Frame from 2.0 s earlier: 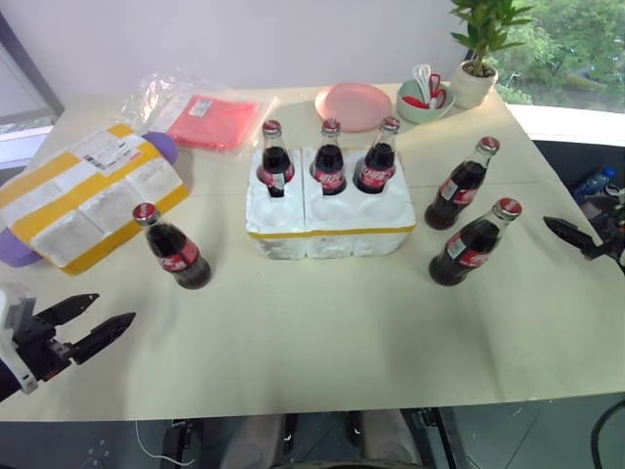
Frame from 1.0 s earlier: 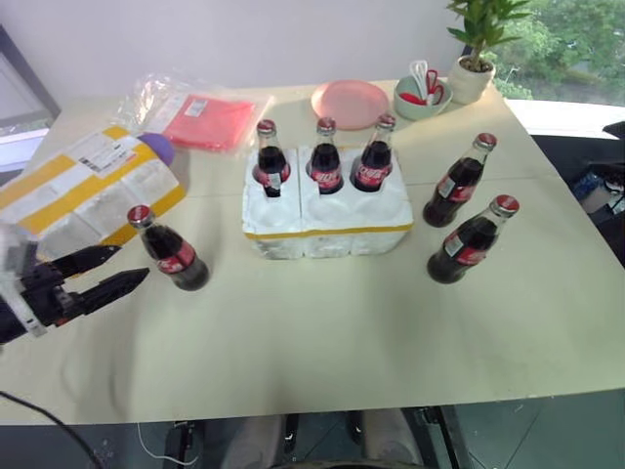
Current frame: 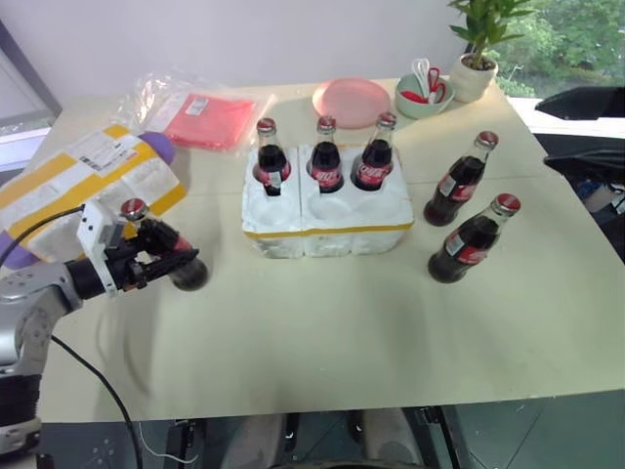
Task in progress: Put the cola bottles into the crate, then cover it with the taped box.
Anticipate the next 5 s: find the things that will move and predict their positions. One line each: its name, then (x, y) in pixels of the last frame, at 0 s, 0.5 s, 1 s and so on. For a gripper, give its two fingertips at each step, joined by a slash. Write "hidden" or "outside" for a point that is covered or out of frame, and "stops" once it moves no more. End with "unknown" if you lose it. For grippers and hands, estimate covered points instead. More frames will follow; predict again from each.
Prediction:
glass cola bottle: (169, 247) (172, 145) (254, 159) (267, 180) (275, 193) stops
glass cola bottle: (473, 244) (473, 244) (473, 244) (473, 244) (473, 244) (473, 244) (473, 244) (473, 244) (442, 220) (403, 190) (364, 159)
left gripper: (174, 237)/(199, 251) (187, 145)/(214, 165) (263, 151)/(281, 181) (272, 172)/(290, 204) (276, 183)/(291, 221) (239, 166)/(238, 213) (270, 226)/(271, 278) (279, 220)/(280, 274) (277, 217)/(281, 270) (274, 214)/(282, 266) (270, 211)/(282, 263)
right gripper: (542, 161)/(534, 107) (529, 165)/(527, 115) (542, 168)/(550, 121) (535, 176)/(547, 133) (528, 176)/(543, 135) (587, 223)/(623, 202) (502, 271)/(540, 250) (463, 260)/(501, 244) (420, 235)/(454, 222) (376, 208)/(405, 194) (331, 181)/(356, 166)

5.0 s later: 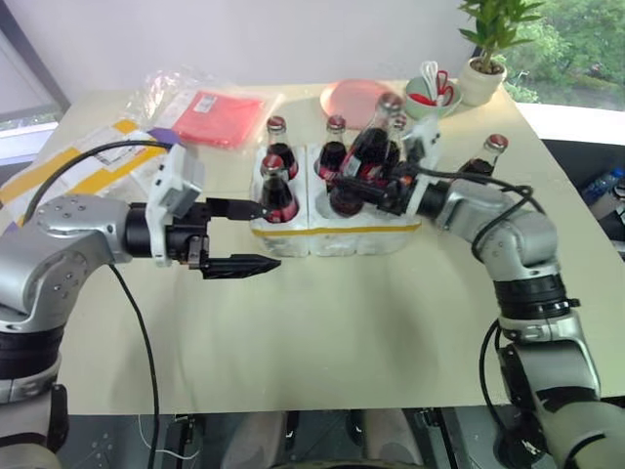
glass cola bottle: (364, 159) (333, 188) stops
glass cola bottle: (462, 186) (462, 186) (462, 186) (462, 186) (464, 182) (474, 163) (418, 154) (380, 193) (383, 189) (386, 191) (388, 191)
left gripper: (270, 211)/(282, 263) (274, 206)/(283, 257) (280, 197)/(290, 249) (287, 190)/(299, 244) (287, 190)/(299, 244) (284, 191)/(297, 243) (284, 191)/(297, 243) (279, 187)/(292, 238) (198, 207)/(210, 245) (101, 224)/(114, 249) (29, 236)/(41, 250)
right gripper: (331, 181)/(356, 166) (329, 204)/(355, 178) (420, 196)/(455, 180) (466, 200)/(511, 194) (444, 185)/(481, 179) (438, 161)/(469, 153) (378, 165)/(407, 154) (350, 204)/(378, 177) (385, 186)/(409, 155) (428, 164)/(447, 129) (471, 145)/(484, 107)

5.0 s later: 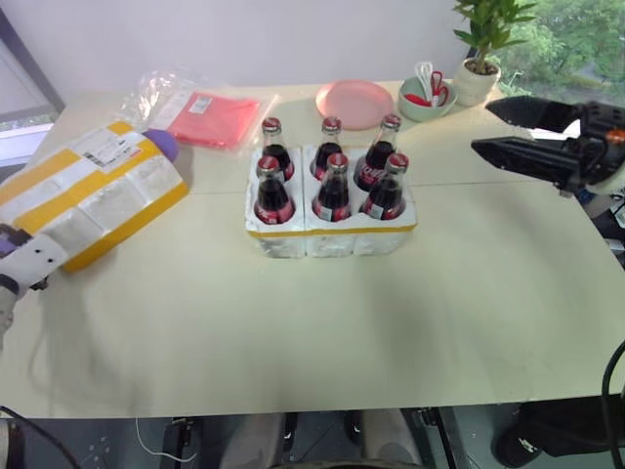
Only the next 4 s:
yellow-taped foam box with purple handles: (90, 197) (107, 161) (129, 112) (184, 37) (339, 64) (353, 105) (341, 113) (341, 106) (338, 119)
left gripper: (29, 236)/(41, 250) (38, 194)/(49, 208) (47, 142)/(58, 157) (90, 59)/(100, 77) (205, 29)/(209, 68) (245, 101)/(252, 131) (231, 101)/(236, 132) (228, 103)/(228, 126) (224, 116)/(220, 140)
right gripper: (471, 145)/(484, 107) (486, 157)/(505, 118) (495, 178)/(517, 138) (500, 193)/(525, 154) (485, 199)/(511, 162) (485, 203)/(514, 168) (486, 197)/(516, 164) (488, 196)/(518, 163) (490, 188)/(519, 155)

